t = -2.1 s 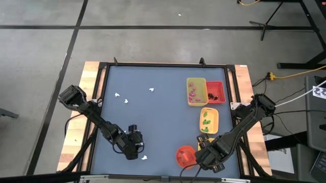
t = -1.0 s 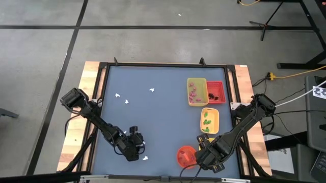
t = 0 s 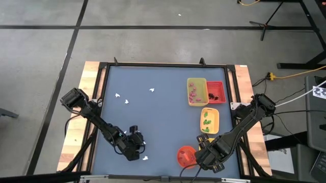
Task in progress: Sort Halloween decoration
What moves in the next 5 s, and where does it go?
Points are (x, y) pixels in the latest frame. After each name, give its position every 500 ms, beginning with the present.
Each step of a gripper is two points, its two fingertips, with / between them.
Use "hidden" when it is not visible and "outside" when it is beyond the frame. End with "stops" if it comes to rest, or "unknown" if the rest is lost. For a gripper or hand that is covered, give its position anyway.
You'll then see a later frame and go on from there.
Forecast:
robot's left gripper: (144, 142)/(144, 145) (144, 142)/(144, 145) (144, 143)/(144, 146) (142, 146)/(142, 149) (144, 148)/(143, 150) (142, 153)/(142, 156) (144, 152)/(144, 156) (144, 149)/(144, 153) (135, 146)/(134, 151) (135, 147)/(135, 151) (138, 144)/(137, 149)

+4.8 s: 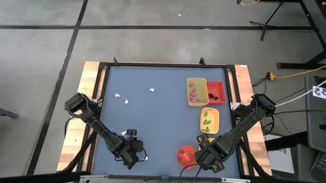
white ghost figure: hidden hidden hidden hidden hidden (168, 145) (184, 139) (203, 145) (208, 148) stops
robot's left gripper: (138, 144)/(137, 149) (137, 145)/(137, 150) (137, 147)/(137, 148) (137, 147)/(137, 148) (147, 148)/(147, 149) (168, 145)/(168, 147) (184, 136)/(184, 138) (205, 146)/(205, 148) (209, 147)/(209, 150) (209, 144)/(208, 150) (203, 121)/(203, 127)
robot's right gripper: (207, 159)/(203, 151) (207, 159)/(203, 151) (207, 159)/(203, 151) (208, 158)/(204, 150) (209, 146)/(206, 138) (208, 136)/(205, 127) (211, 126)/(209, 117) (211, 121)/(210, 111) stops

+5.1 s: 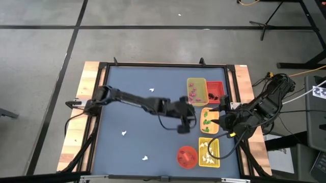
white ghost figure: (152, 90) (152, 90) (152, 90) hidden hidden hidden hidden hidden hidden hidden (198, 139)
robot's left gripper: (197, 114)/(197, 120) (166, 90)/(167, 95) (155, 87)/(156, 91) (154, 89)/(154, 93) (153, 88)/(153, 92) (152, 89)/(153, 93) (152, 91)/(152, 93) (152, 91)/(152, 93) (158, 91)/(158, 93) (182, 105)/(182, 106) (198, 132)/(198, 134)
robot's right gripper: (211, 121)/(210, 111) (212, 120)/(211, 111) (214, 119)/(213, 109) (210, 122)/(209, 113) (206, 126)/(205, 117) stops

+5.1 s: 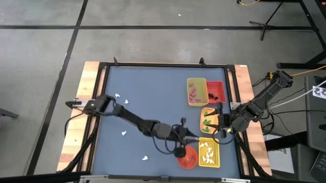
white ghost figure: (198, 139) (207, 147) (204, 152) stops
robot's left gripper: (200, 137)/(199, 140) (208, 146)/(208, 149) (208, 144)/(208, 149) (208, 140)/(208, 146) (175, 150)/(175, 156) (147, 162)/(148, 168) (148, 158)/(148, 163) (146, 156)/(147, 161) stops

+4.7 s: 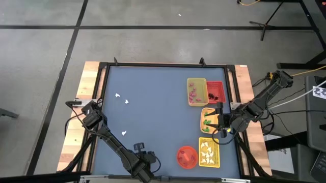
white ghost figure: hidden hidden hidden hidden (202, 147) (206, 147) (208, 150) stops
robot's left gripper: (146, 156)/(147, 159) (147, 157)/(147, 159) (156, 156)/(157, 158) (182, 147)/(182, 149) (203, 147)/(202, 149) (207, 147)/(206, 150) (207, 145)/(207, 148) (208, 138)/(208, 144) (182, 115)/(182, 120) (140, 98)/(142, 102) (119, 93)/(122, 96)
robot's right gripper: (206, 125)/(205, 116) (206, 125)/(205, 116) (206, 125)/(205, 116) (206, 125)/(205, 116) (206, 125)/(205, 116) (205, 125)/(205, 117) (204, 127)/(203, 118) (207, 119)/(207, 110) (206, 105)/(206, 97) (206, 101)/(207, 93) (207, 101)/(208, 93)

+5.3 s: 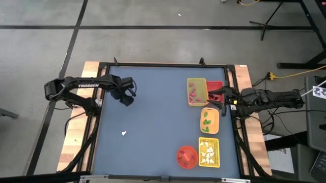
robot's left gripper: (121, 98)/(124, 101) (125, 99)/(129, 100) (126, 102)/(130, 103) (125, 103)/(129, 104) (126, 102)/(129, 103) (126, 102)/(128, 103) (132, 106)/(134, 106) (146, 105)/(147, 106) (145, 101)/(146, 103) (140, 101)/(143, 104) (139, 104)/(142, 109)

